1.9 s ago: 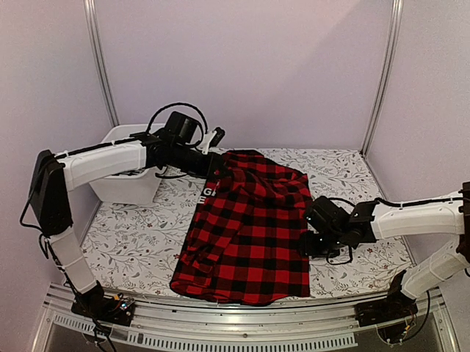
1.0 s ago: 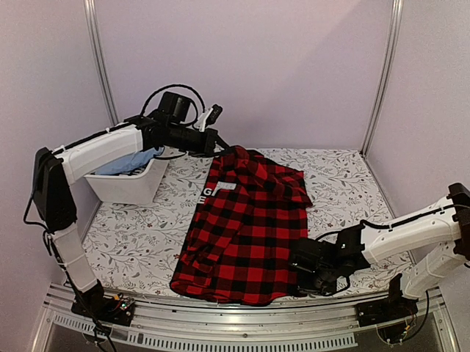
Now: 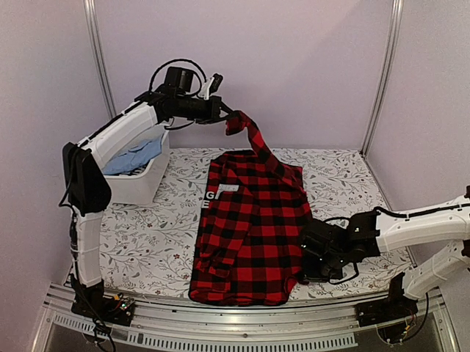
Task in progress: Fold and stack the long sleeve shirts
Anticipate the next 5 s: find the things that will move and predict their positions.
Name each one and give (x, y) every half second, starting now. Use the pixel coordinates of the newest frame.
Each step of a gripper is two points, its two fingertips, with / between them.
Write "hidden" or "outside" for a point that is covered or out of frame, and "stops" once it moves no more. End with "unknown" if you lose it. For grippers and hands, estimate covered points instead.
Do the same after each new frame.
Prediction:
red and black plaid shirt: (250, 227) (243, 227) (241, 226) (239, 227) (239, 228) (239, 230) stops
robot's left gripper: (233, 115)/(233, 115) (195, 93)/(195, 93) (188, 90)/(188, 90) (186, 94)/(186, 94) (189, 85)/(189, 85) (200, 92)/(200, 92) (209, 148)/(209, 148) (235, 187)/(235, 187) (241, 211)/(249, 212) (221, 187)/(232, 185) (222, 166)/(234, 165)
robot's right gripper: (306, 278)/(306, 278) (300, 275)/(300, 275) (288, 271)/(288, 271) (251, 275)/(251, 275) (243, 278)/(256, 273) (271, 171)/(287, 175) (252, 160)/(263, 162) (250, 178)/(262, 181) (258, 177)/(275, 181) (244, 208)/(266, 206) (228, 227)/(255, 219)

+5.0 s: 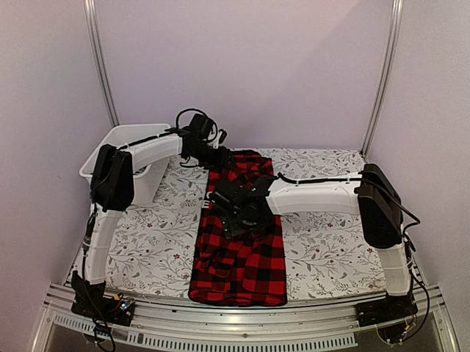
robot's left gripper: (222, 166)/(234, 165) (222, 166)/(234, 165) (225, 166)/(236, 165) (230, 173)/(239, 172) (236, 169)/(238, 169) (238, 167)/(238, 167) (232, 159)/(232, 159) (227, 160)/(227, 160) (218, 166)/(227, 165) (205, 187)/(215, 184) (216, 198)/(224, 197)
robot's right gripper: (230, 229)/(257, 220) (257, 238)/(282, 231) (256, 236)/(278, 237) (254, 236)/(268, 238) (256, 240)/(267, 242) (259, 245)/(262, 246) (260, 242)/(261, 242) (260, 236)/(261, 237) (271, 230)/(273, 230) (276, 237)/(278, 238) (275, 236)/(276, 236)

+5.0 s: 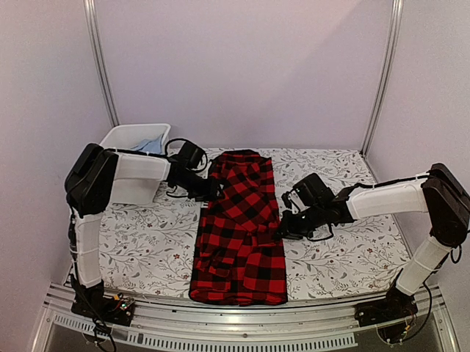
robot's left gripper: (215, 199)/(224, 198) (216, 201)/(223, 201) (220, 192)/(220, 192) (215, 180)/(215, 180) (217, 164)/(217, 164) (213, 168)/(213, 168) (208, 190)/(210, 190) (204, 198)/(208, 198) (202, 197)/(207, 195) (203, 214)/(209, 213) (204, 212)/(209, 211)
robot's right gripper: (274, 235)/(276, 236) (273, 233)/(275, 233) (273, 224)/(274, 225) (275, 230)/(277, 231) (276, 224)/(277, 224) (269, 222)/(271, 222) (271, 247)/(273, 248) (267, 235)/(280, 233) (255, 256)/(265, 253) (241, 278)/(251, 274) (239, 286)/(248, 283)

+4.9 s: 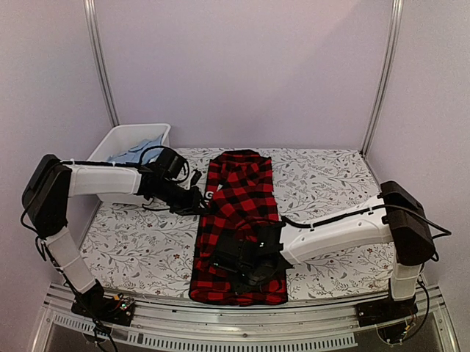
robot's left gripper: (204, 212)/(209, 211) (204, 212)/(209, 211) (204, 213)/(209, 211) (204, 213)/(209, 211) (205, 210)/(210, 209) (206, 208)/(211, 207) (206, 208)/(211, 207) (209, 205)/(213, 204) (220, 198)/(225, 197) (227, 196)/(230, 195) (232, 186)/(236, 185)
robot's right gripper: (237, 286)/(248, 282) (248, 284)/(249, 284) (245, 289)/(245, 289) (235, 296)/(246, 291) (250, 256)/(263, 252) (256, 263)/(265, 259) (253, 259)/(253, 259) (244, 266)/(249, 264) (248, 223)/(261, 223) (253, 204)/(260, 207) (258, 205)/(263, 208)

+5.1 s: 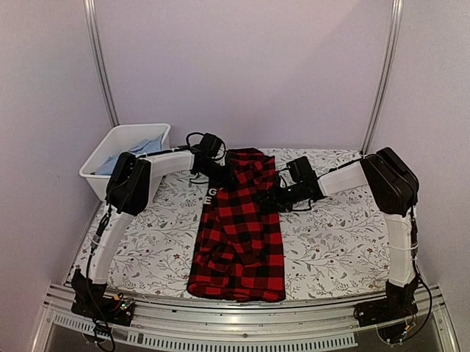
red and black plaid shirt: (240, 231) (245, 224) (245, 224) (245, 224) (245, 224) (245, 224) (245, 223) (244, 223) (244, 223) (243, 217) (242, 211)
robot's left gripper: (233, 184)/(237, 183) (227, 169)/(232, 166) (212, 161)/(220, 156) (189, 224)/(195, 221) (189, 247)/(195, 244) (194, 255)/(202, 251) (203, 255)/(211, 252) (206, 258)/(212, 255) (208, 259)/(210, 257) (206, 255)/(207, 255) (209, 244)/(209, 244)
robot's right gripper: (260, 202)/(265, 205) (264, 189)/(272, 194) (276, 187)/(288, 192) (280, 229)/(292, 232) (285, 253)/(296, 256) (281, 254)/(293, 258) (275, 249)/(286, 253) (271, 249)/(280, 253) (268, 252)/(273, 255) (269, 258)/(270, 258) (261, 237)/(261, 237)

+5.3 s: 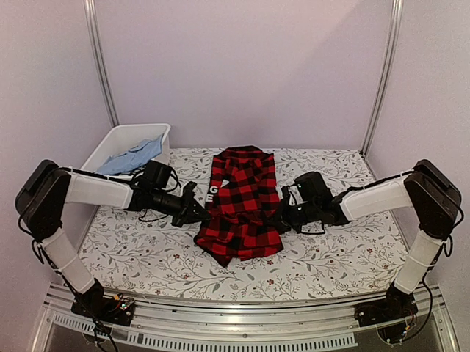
red and black plaid shirt: (242, 207) (242, 205) (242, 204) (242, 203) (241, 200) (241, 197) stops
robot's left gripper: (210, 217)/(210, 217) (213, 213)/(213, 213) (200, 211)/(209, 201) (195, 232)/(207, 226) (201, 239)/(208, 236) (211, 221)/(212, 220) (214, 193)/(220, 188) (200, 176)/(211, 168) (197, 199)/(206, 192) stops
robot's right gripper: (265, 222)/(265, 222) (266, 215)/(267, 216) (267, 204)/(279, 211) (269, 235)/(281, 238) (267, 245)/(278, 246) (263, 222)/(264, 222) (266, 187)/(275, 190) (266, 180)/(278, 184) (252, 201)/(255, 202) (249, 191)/(253, 193) (251, 188)/(261, 192)

